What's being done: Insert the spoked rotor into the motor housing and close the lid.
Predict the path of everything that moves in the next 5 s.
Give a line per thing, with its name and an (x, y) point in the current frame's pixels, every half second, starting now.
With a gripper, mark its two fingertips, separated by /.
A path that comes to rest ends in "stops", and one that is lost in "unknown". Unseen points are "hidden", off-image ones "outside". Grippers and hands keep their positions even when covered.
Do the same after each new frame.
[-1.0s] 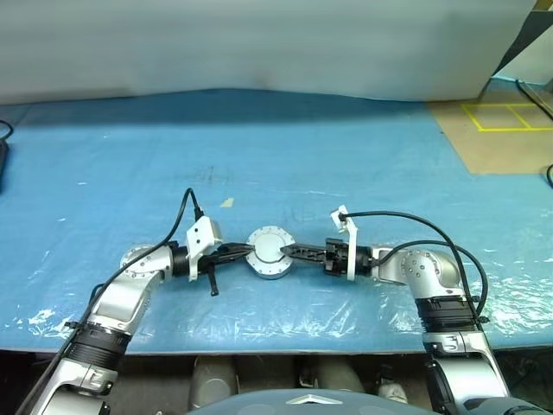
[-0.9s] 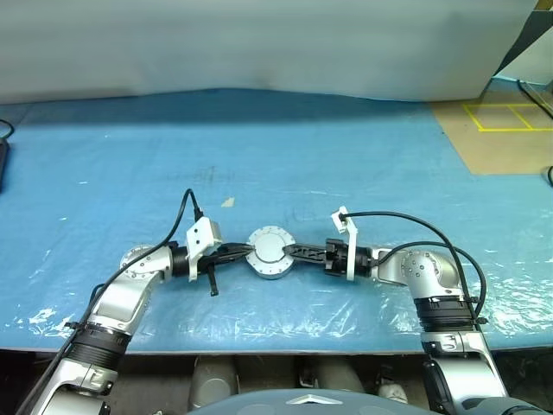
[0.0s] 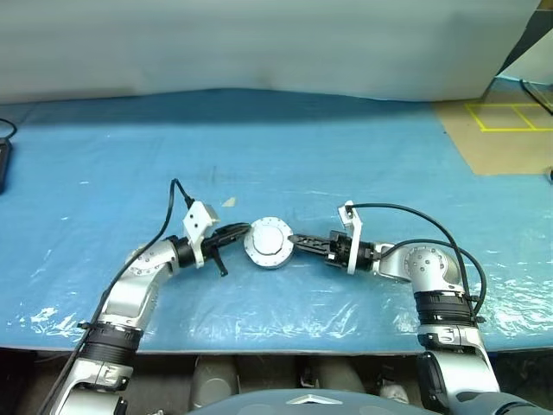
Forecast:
round silver motor housing: (269, 242) (276, 219) (282, 193) (278, 171) (265, 170) (261, 172) (256, 174) (226, 172) (184, 166) (175, 169) (174, 169)
left gripper: (251, 227)/(249, 225) (252, 213)/(242, 210) (254, 197)/(241, 195) (255, 173)/(254, 178) (262, 167)/(260, 174) (267, 165)/(264, 173) (268, 165)/(265, 173) (235, 162)/(233, 171) (185, 155)/(185, 167) (162, 151)/(164, 166) (195, 160)/(188, 159)
right gripper: (288, 238)/(290, 243) (295, 214)/(297, 222) (301, 190)/(302, 199) (298, 170)/(299, 180) (288, 169)/(289, 178) (284, 170)/(287, 179) (283, 168)/(286, 177) (290, 176)/(294, 182) (290, 199)/(295, 205) (290, 197)/(298, 202) (304, 192)/(321, 183)

